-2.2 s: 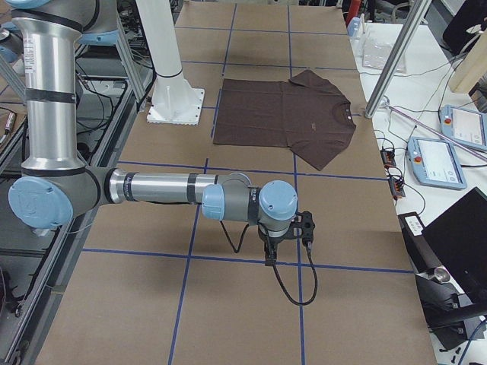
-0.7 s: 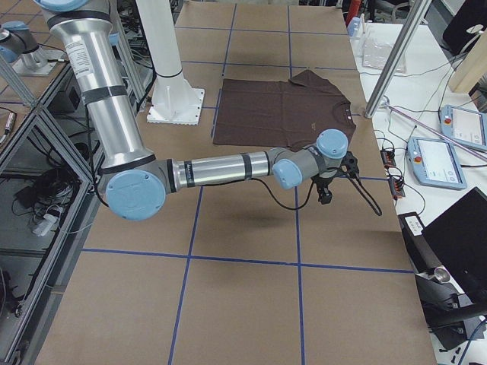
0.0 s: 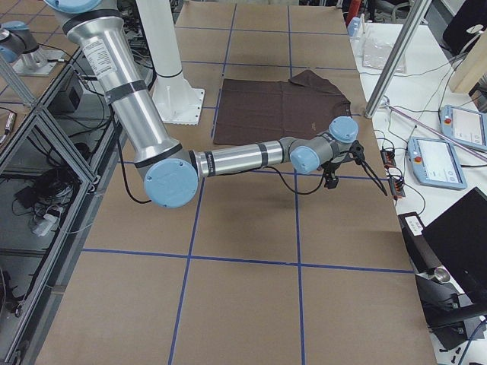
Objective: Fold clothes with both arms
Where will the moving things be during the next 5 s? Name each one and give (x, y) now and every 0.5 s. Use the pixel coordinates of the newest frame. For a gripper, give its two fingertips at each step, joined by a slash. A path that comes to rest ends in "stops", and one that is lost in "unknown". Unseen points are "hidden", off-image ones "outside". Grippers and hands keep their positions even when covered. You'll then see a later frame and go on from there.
robot's left gripper: outside outside/(309, 0) outside/(309, 0) outside/(309, 0) outside/(309, 0) outside/(309, 0) outside/(309, 0) outside/(309, 1) outside/(309, 1) outside/(310, 1) (314, 6)/(310, 12)
robot's right gripper: (320, 165)/(326, 185) (319, 158)/(323, 176) (320, 156)/(322, 172) (319, 159)/(321, 175) (319, 160)/(321, 174) (319, 162)/(321, 169) (322, 158)/(323, 159) (326, 135)/(326, 136) (321, 117)/(321, 117) (320, 112)/(321, 116) (317, 108)/(319, 121)

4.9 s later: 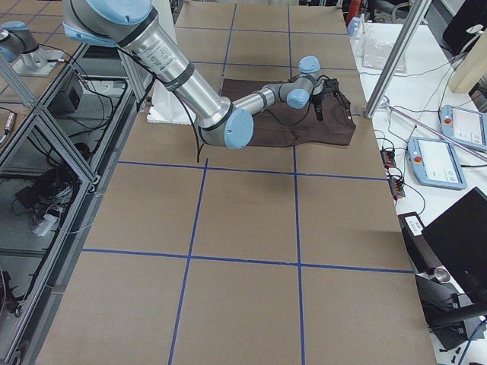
robot's left gripper: (314, 0)/(310, 6) (310, 30)/(308, 36) (308, 52)/(309, 58) (308, 60)/(310, 67) (308, 64)/(309, 71) (307, 67)/(308, 74) (308, 69)/(309, 73) (309, 71)/(309, 72) (313, 72)/(313, 72) (312, 87)/(312, 87) (311, 95)/(311, 96)
robot's right gripper: (319, 108)/(320, 120) (311, 116)/(311, 131) (303, 129)/(304, 146) stops

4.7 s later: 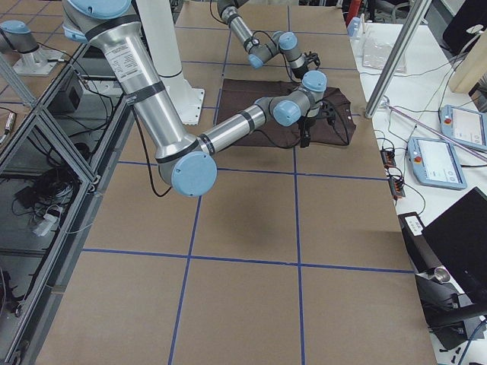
robot's left gripper: (311, 93)/(311, 93) (311, 96)/(311, 96) (307, 91)/(309, 96) (291, 74)/(292, 81) (282, 60)/(282, 67) (281, 57)/(281, 63) (281, 56)/(281, 62) (282, 56)/(281, 62) (282, 56)/(281, 62) (280, 55)/(280, 61) (257, 56)/(260, 62)
robot's right gripper: (300, 130)/(302, 146) (300, 129)/(302, 146) (300, 131)/(302, 148) (280, 137)/(278, 153) (248, 136)/(244, 152) (227, 134)/(224, 149) (221, 135)/(217, 149) (220, 138)/(217, 146) (218, 142)/(218, 142) (218, 136)/(218, 136) (219, 133)/(219, 133)

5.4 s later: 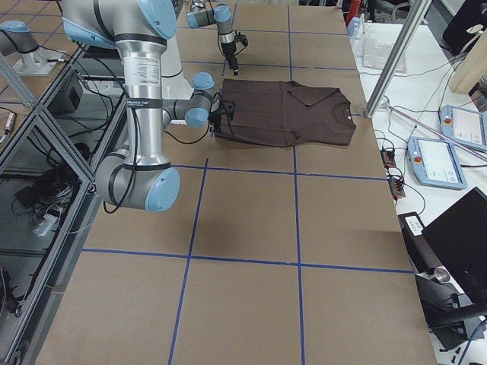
dark brown T-shirt: (284, 113) (284, 113) (284, 113) (284, 113) (279, 112) (272, 111) (266, 110) (264, 111) (261, 112) (266, 112) (273, 111)
robot's left gripper: (232, 69)/(236, 75) (224, 75)/(228, 81) (224, 76)/(228, 82) (225, 78)/(227, 81) (225, 80)/(225, 81) (222, 75)/(222, 75) (207, 66)/(207, 66) (192, 63)/(192, 63) (204, 62)/(204, 63) (237, 60)/(237, 61) (266, 60)/(267, 60)
robot's right gripper: (219, 131)/(219, 131) (219, 129)/(219, 129) (219, 127)/(219, 127) (219, 126)/(219, 126) (219, 127)/(219, 127) (215, 124)/(215, 124) (196, 117)/(196, 117) (188, 113)/(188, 114) (203, 115)/(203, 115) (237, 118)/(237, 118) (271, 124)/(271, 124)

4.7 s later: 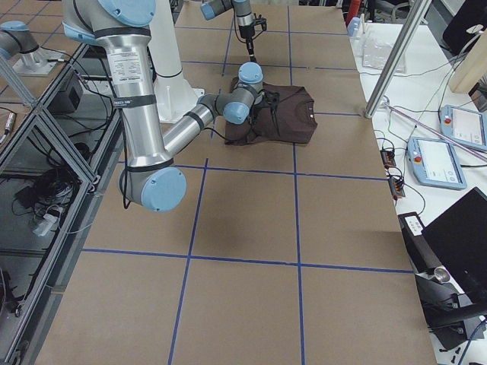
dark brown T-shirt: (269, 112) (276, 110) (277, 110) (279, 110) (280, 110) (282, 110) stops
robot's left gripper: (253, 60)/(253, 60) (277, 64)/(277, 64) (292, 69)/(292, 69) (295, 70)/(295, 70) (297, 71)/(297, 71) (302, 69)/(302, 69) (303, 69)/(303, 69) (303, 69)/(303, 69) (302, 66)/(304, 71) stops
robot's right gripper: (255, 121)/(255, 121) (281, 125)/(281, 125) (297, 130)/(297, 131) (304, 129)/(304, 130) (310, 129)/(310, 129) (314, 130)/(314, 130) (315, 130)/(315, 131) (314, 130)/(314, 130) (315, 125)/(311, 137) (293, 122)/(288, 138) (269, 131)/(265, 145)

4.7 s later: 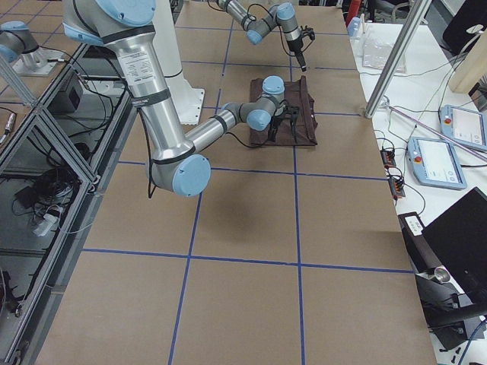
dark brown T-shirt: (283, 113) (283, 113) (283, 113) (283, 113) (283, 113) (283, 113) (283, 113) (283, 113) (272, 118) (257, 125) (246, 129)
robot's right gripper: (278, 125)/(274, 141) (266, 133)/(262, 146) (263, 139)/(263, 140) (260, 137)/(260, 137) (260, 136)/(258, 142) (261, 133)/(257, 146) (260, 137)/(258, 146) (259, 140)/(259, 140) (250, 139)/(250, 139) (212, 142)/(212, 142) (199, 139)/(198, 145)

